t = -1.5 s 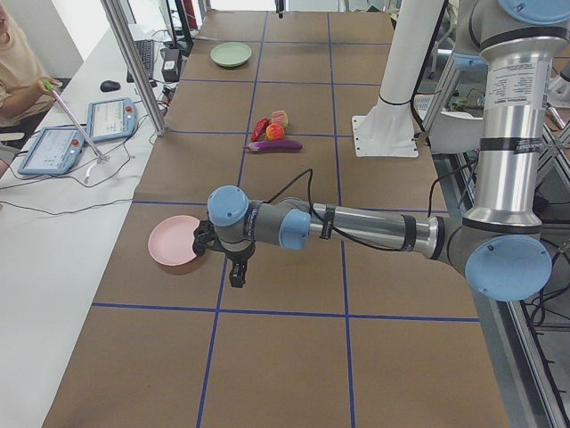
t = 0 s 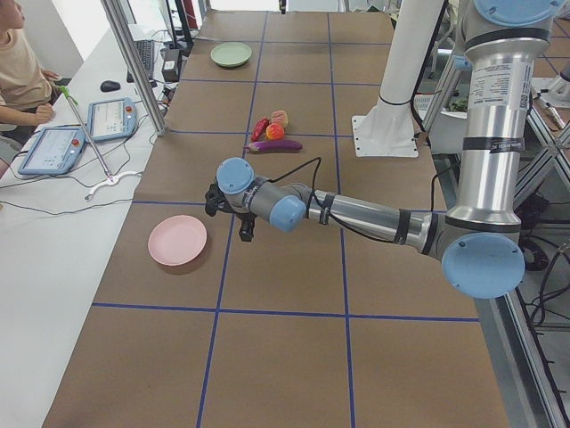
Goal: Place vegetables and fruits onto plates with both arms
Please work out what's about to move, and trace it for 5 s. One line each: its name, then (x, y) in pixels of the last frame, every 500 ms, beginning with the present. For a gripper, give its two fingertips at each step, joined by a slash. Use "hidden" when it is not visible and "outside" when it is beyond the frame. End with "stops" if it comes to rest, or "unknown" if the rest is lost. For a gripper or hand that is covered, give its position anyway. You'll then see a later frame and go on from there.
purple eggplant: (274, 145) (274, 145) (274, 145) (274, 145) (274, 145) (266, 142) (258, 138) (234, 172) (203, 219) (179, 234) (165, 240)
robot's left gripper: (249, 239)/(254, 212) (264, 189)/(267, 166) (287, 155)/(291, 136) (292, 144)/(297, 129) (285, 149)/(293, 137) (284, 148)/(290, 138) (270, 141)/(273, 135) (243, 170)/(245, 163) (215, 225)/(215, 216) (191, 232)/(191, 224) (180, 236)/(179, 224)
robot's right gripper: (284, 16)/(282, 13) (286, 17)/(283, 14) (288, 17)/(285, 15) (288, 17)/(285, 15) (288, 17)/(284, 14) (288, 16)/(284, 13) (288, 15)/(285, 13) (287, 15)/(284, 13) (285, 17)/(283, 15) (276, 28)/(276, 25) (271, 46)/(273, 41)

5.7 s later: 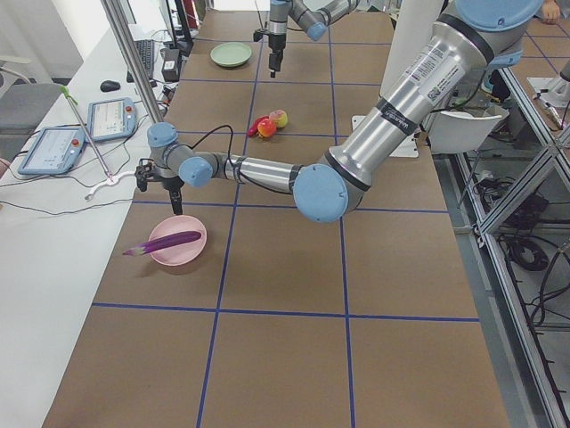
yellow-pink peach: (279, 119) (279, 119) (279, 119) (279, 119) (279, 119) (279, 119) (277, 116) (273, 109) (261, 91) (243, 66) (236, 57)
robot's left gripper: (179, 214)/(177, 194) (185, 208)/(183, 189) (188, 203)/(185, 184) (190, 199)/(186, 180) (190, 197)/(187, 178) (190, 196)/(187, 177) (190, 195)/(186, 176) (190, 191)/(187, 172) (192, 189)/(188, 170) (203, 180)/(198, 162) (215, 166)/(209, 149)
robot's right gripper: (274, 79)/(279, 74) (275, 101)/(285, 96) (274, 108)/(287, 106) (275, 114)/(288, 111) (275, 117)/(288, 113) (275, 119)/(288, 115) (276, 119)/(287, 116) (272, 112)/(282, 110) (260, 91)/(269, 89) (240, 67)/(250, 63) (231, 52)/(240, 47)

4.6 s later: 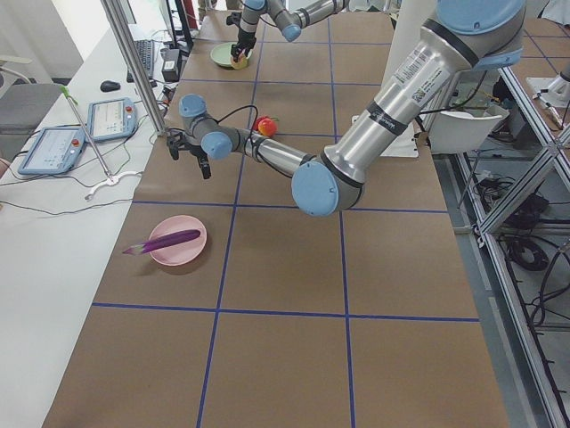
red chili pepper: (256, 126) (256, 126) (256, 126) (256, 126) (256, 126) (255, 126) (254, 124) (251, 117) (237, 112) (211, 135) (178, 185)
yellow-pink peach: (239, 61) (236, 57) (232, 52) (231, 49) (231, 47) (230, 47) (230, 46) (230, 46) hidden hidden (230, 46)
robot's left gripper: (206, 178)/(201, 160) (218, 163)/(212, 146) (228, 145)/(221, 129) (244, 134)/(236, 119) (249, 133)/(242, 119) (253, 136)/(246, 122) (255, 133)/(250, 123) (252, 125)/(250, 121) (225, 115)/(223, 110) (186, 153)/(184, 148) (165, 203)/(161, 198)
robot's right gripper: (237, 63)/(246, 58) (230, 51)/(239, 46) (229, 54)/(237, 48) (229, 51)/(237, 45) (226, 44)/(235, 36) (227, 44)/(236, 35) (227, 44)/(236, 36) (227, 44)/(237, 36) (227, 45)/(237, 38) (235, 60)/(245, 55) (245, 71)/(256, 68)

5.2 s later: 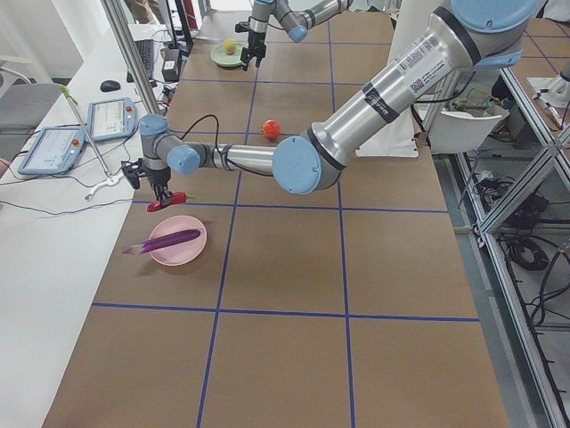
red chili pepper: (167, 202) (167, 221) (170, 225) (172, 227) stops
red pomegranate: (271, 129) (271, 129) (271, 129) (271, 129) (271, 129) (271, 129) (271, 129) (271, 129) (271, 129) (268, 125) (247, 95)
robot's left gripper: (163, 214)/(159, 209) (164, 230)/(160, 224) (167, 235)/(159, 221) (163, 219)/(154, 201) (164, 209)/(155, 192) (166, 210)/(157, 193) (167, 213)/(158, 196) (168, 213)/(159, 196) (168, 212)/(159, 195) (168, 209)/(159, 192) (169, 201)/(160, 184)
robot's right gripper: (247, 74)/(259, 71) (250, 77)/(261, 74) (258, 86)/(269, 83) (271, 101)/(284, 100) (271, 117)/(286, 117) (267, 119)/(282, 120) (266, 123)/(281, 124) (265, 126)/(280, 126) (265, 128)/(279, 128) (263, 127)/(276, 127) (244, 101)/(256, 99)

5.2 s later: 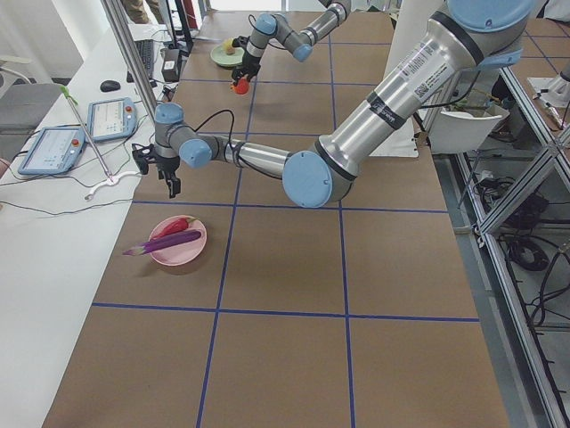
red pomegranate: (240, 86) (238, 73) (235, 60) (234, 54) (234, 55) (232, 55) stops
robot's left gripper: (172, 198)/(162, 181) (180, 191)/(170, 174) (182, 188)/(172, 171) (185, 185)/(174, 168) (186, 184)/(176, 168) (186, 183)/(176, 167) (186, 183)/(175, 166) (187, 177)/(177, 160) (196, 171)/(187, 153) (211, 183)/(207, 163) (228, 202)/(230, 181)
robot's right gripper: (237, 89)/(248, 86) (226, 56)/(236, 51) (229, 53)/(238, 47) (230, 57)/(239, 51) (230, 58)/(240, 52) (228, 59)/(239, 51) (227, 58)/(238, 50) (225, 53)/(235, 45) (235, 52)/(244, 44) (251, 47)/(256, 38) (261, 34)/(261, 26)

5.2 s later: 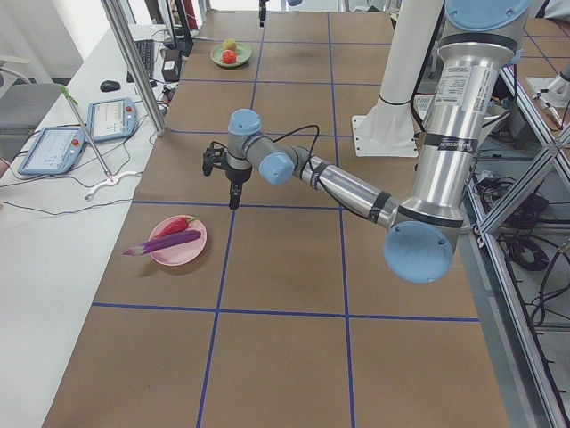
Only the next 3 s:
robot's left gripper: (232, 208)/(236, 187) (239, 241)/(244, 217) (237, 265)/(243, 238) (239, 270)/(243, 242) (236, 274)/(241, 246) (236, 278)/(241, 249) (235, 287)/(242, 257)
robot's right gripper: (263, 29)/(262, 21) (269, 15)/(266, 7) stops

